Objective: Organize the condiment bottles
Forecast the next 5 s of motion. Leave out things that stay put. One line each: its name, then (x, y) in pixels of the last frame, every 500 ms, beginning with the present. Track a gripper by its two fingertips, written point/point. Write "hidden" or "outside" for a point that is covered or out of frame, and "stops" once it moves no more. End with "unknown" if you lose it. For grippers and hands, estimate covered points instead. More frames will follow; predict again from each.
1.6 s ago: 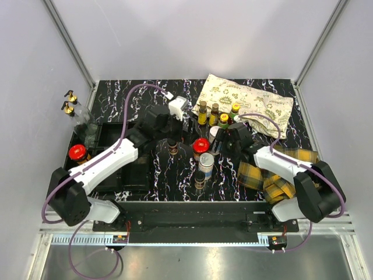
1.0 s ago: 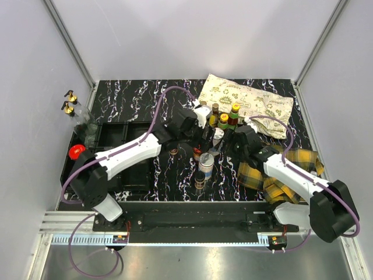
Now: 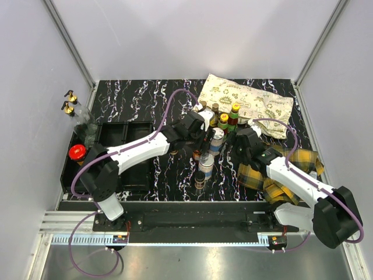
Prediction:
red-lidded sauce jar: (200, 149) (194, 147) (187, 146) (174, 143) (160, 140) (133, 146) (105, 158) (94, 164) (83, 169) hidden hidden
robot's left gripper: (196, 140)/(209, 147) (193, 139)/(205, 145) (186, 137)/(199, 143) (182, 130)/(196, 136) (155, 127)/(172, 131) (120, 137)/(137, 135) (92, 150)/(108, 143) (80, 154)/(96, 145) (67, 165)/(80, 153) (58, 168)/(68, 154) (64, 172)/(72, 158)

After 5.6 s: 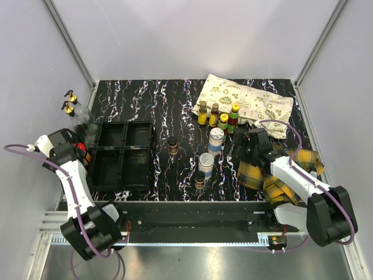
small black-capped spice jar: (173, 146) (173, 146) (173, 146) (173, 146) (173, 146) (173, 146) (173, 146) (173, 146) (173, 146) (161, 137) (149, 128)
robot's left gripper: (67, 172)/(75, 158) (65, 173)/(76, 156) (60, 167)/(73, 146) (75, 144)/(91, 128) (127, 127)/(146, 122) (154, 129)/(174, 131) (158, 131)/(178, 132) (164, 139)/(178, 141) (169, 141)/(176, 142) (166, 141)/(174, 141) (147, 123)/(156, 123)

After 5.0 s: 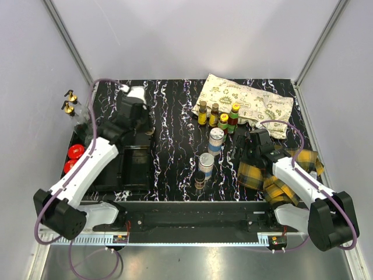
small black-capped spice jar: (148, 127) (116, 126) (116, 131) (116, 135) (116, 139) (116, 139) hidden (116, 139) stops
robot's left gripper: (141, 122)/(150, 122) (106, 125)/(115, 121) (108, 137)/(115, 133) (111, 141)/(118, 136) (107, 142)/(120, 134) (103, 135)/(121, 124) (138, 131)/(158, 129) (170, 151)/(187, 161) (186, 166)/(198, 181) (193, 172)/(204, 186) (198, 169)/(206, 179)

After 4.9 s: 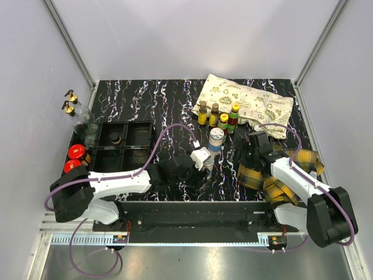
small black-capped spice jar: (200, 180) (197, 179) (188, 176) hidden (126, 132) (109, 130) (105, 133) (105, 136) hidden hidden hidden
robot's left gripper: (197, 169)/(207, 180) (197, 171)/(203, 178) (185, 165)/(191, 171) (158, 140)/(167, 144) (114, 122)/(123, 119) (97, 125)/(105, 119) (93, 126)/(100, 120) (98, 134)/(104, 128) (101, 139)/(107, 134) stops

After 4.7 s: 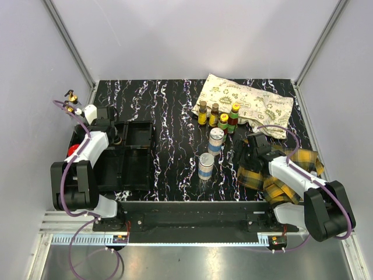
robot's left gripper: (100, 139)/(107, 133) (99, 139)/(109, 132) (94, 139)/(110, 126) (120, 125)/(139, 116) (149, 115)/(170, 112) (176, 113)/(195, 117) (186, 109)/(204, 115) (191, 111)/(208, 118) (187, 113)/(203, 120) (162, 122)/(181, 128) (150, 128)/(171, 134)
robot's right gripper: (228, 161)/(245, 167) (228, 161)/(245, 167) (228, 161)/(245, 167) (228, 160)/(245, 167) (229, 159)/(245, 166) (235, 146)/(253, 153) (243, 120)/(261, 127) (244, 119)/(263, 127) (247, 123)/(266, 131) (242, 132)/(260, 141) (239, 132)/(257, 141)

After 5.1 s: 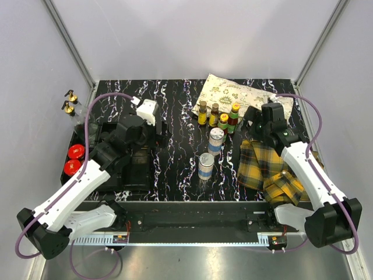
green-labelled sauce bottle with yellow cap: (223, 128) (223, 128) (223, 128) (223, 128) (223, 128) (226, 128) (230, 131) (234, 138) (236, 141) stops
robot's left gripper: (150, 128)/(171, 134) (162, 121)/(181, 128) (175, 114)/(193, 121) (173, 110)/(191, 117) (173, 115)/(190, 122) (173, 116)/(190, 124) (180, 113)/(196, 120) (201, 109)/(216, 117) (211, 117)/(226, 123) (214, 118)/(227, 121) (215, 118)/(226, 121)
robot's right gripper: (237, 126)/(255, 135) (236, 116)/(253, 124) (230, 103)/(248, 107) (212, 107)/(229, 107) (219, 122)/(230, 121) (222, 123)/(230, 122) (228, 125)/(235, 124) (233, 132)/(240, 131) (232, 133)/(246, 132) (231, 129)/(247, 129) (234, 130)/(250, 130)

